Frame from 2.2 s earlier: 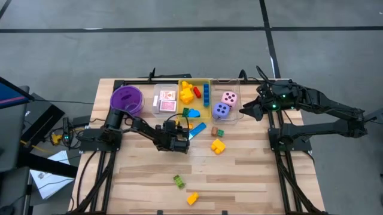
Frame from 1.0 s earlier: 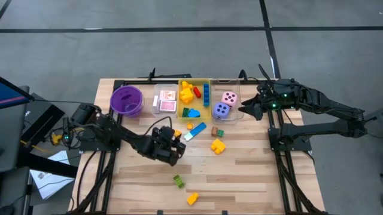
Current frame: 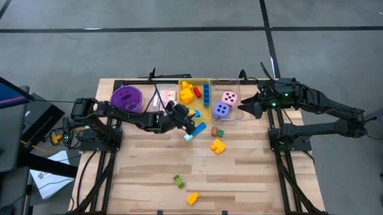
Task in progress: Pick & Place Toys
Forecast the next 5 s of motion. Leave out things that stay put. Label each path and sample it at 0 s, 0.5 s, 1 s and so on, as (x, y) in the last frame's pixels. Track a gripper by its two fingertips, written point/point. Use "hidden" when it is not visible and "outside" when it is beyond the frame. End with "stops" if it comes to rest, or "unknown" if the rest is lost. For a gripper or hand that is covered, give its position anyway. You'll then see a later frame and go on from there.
small yellow square brick: (191, 112) (194, 103) (199, 104) (198, 103) (198, 103) (198, 103) (198, 103) (199, 104) (199, 107) (199, 107) hidden
robot's left gripper: (191, 109)/(194, 113) (196, 102)/(198, 106) (200, 102)/(202, 106) (199, 101)/(202, 105) (197, 102)/(200, 106) (197, 102)/(200, 105) (197, 101)/(200, 105) (198, 99)/(202, 104) (198, 99)/(202, 104) (203, 98)/(206, 106) (204, 86)/(209, 105)

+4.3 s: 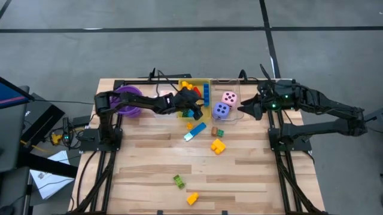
robot's left gripper: (201, 98)/(204, 105) (204, 89)/(208, 104) (210, 90)/(214, 109) (223, 97)/(226, 116) (228, 99)/(232, 118) (225, 131)/(223, 148) (221, 143)/(216, 157) (221, 138)/(215, 152) (219, 141)/(212, 154) (218, 142)/(212, 154) (216, 144)/(213, 154)
robot's right gripper: (237, 108)/(240, 103) (237, 112)/(240, 107) (238, 115)/(240, 109) (244, 114)/(242, 107) (260, 113)/(253, 104) (264, 116)/(256, 107) (264, 117)/(256, 108) (262, 119)/(255, 110) stops

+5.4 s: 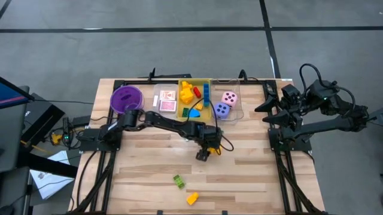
large yellow building block: (214, 148) hidden hidden (197, 96) (199, 82) (199, 82) (197, 85) stops
robot's left gripper: (213, 144)/(210, 153) (205, 140)/(205, 150) (186, 118)/(189, 128) (193, 95)/(199, 102) (196, 83)/(205, 85) (194, 88)/(203, 87) (192, 88)/(200, 87) (191, 87)/(200, 86) (190, 85)/(200, 83) (194, 71)/(204, 74) (200, 84)/(206, 95)

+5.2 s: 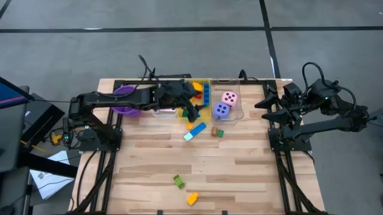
robot's left gripper: (202, 93)/(207, 105) (205, 114)/(207, 128) (191, 150)/(188, 165) (180, 165)/(173, 178) (180, 172)/(172, 184) (181, 174)/(173, 185) (182, 176)/(176, 185) (181, 179)/(179, 183) (182, 179)/(180, 183) (186, 179)/(181, 189) (183, 176)/(178, 187)
robot's right gripper: (260, 116)/(254, 107) (260, 116)/(254, 107) (253, 108)/(248, 99) (235, 118)/(229, 112) (242, 143)/(230, 135) (251, 151)/(237, 142) (252, 154)/(239, 144) (253, 156)/(239, 146) stops

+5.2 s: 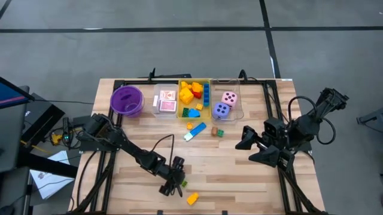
lime green brick: (181, 182) (181, 182) (181, 182) (182, 182) (182, 181) (183, 177) (189, 162) (200, 147) (207, 143) stops
robot's left gripper: (184, 176)/(179, 187) (184, 176)/(179, 187) (184, 177)/(180, 186) (183, 178)/(181, 184) (183, 178)/(180, 184) (184, 176)/(182, 182) (191, 161)/(190, 167) (196, 134)/(197, 140) (198, 123)/(199, 127) (201, 126)/(202, 132) (220, 130)/(217, 142)
robot's right gripper: (251, 158)/(238, 148) (251, 158)/(238, 148) (251, 158)/(238, 148) (250, 158)/(237, 148) (250, 158)/(237, 148) (250, 158)/(237, 149) (250, 158)/(237, 149) (253, 152)/(240, 142) (266, 132)/(253, 122) (264, 129)/(252, 120) (263, 130)/(251, 120)

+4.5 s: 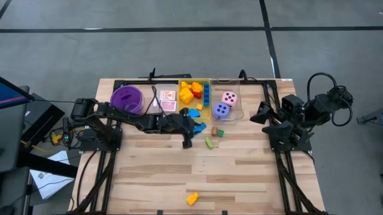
lime green brick: (209, 143) (209, 143) (209, 143) (209, 143) (209, 143) (209, 142) (210, 140) (208, 121) (204, 100) (199, 79) (193, 87)
robot's left gripper: (201, 126)/(202, 132) (220, 130)/(217, 142) (215, 143)/(210, 151) (214, 141)/(209, 148) (212, 140)/(207, 148) (210, 142)/(208, 147) (212, 141)/(211, 145) (214, 121)/(214, 125) (209, 94)/(210, 98) (201, 80)/(202, 83) (195, 87)/(196, 90)

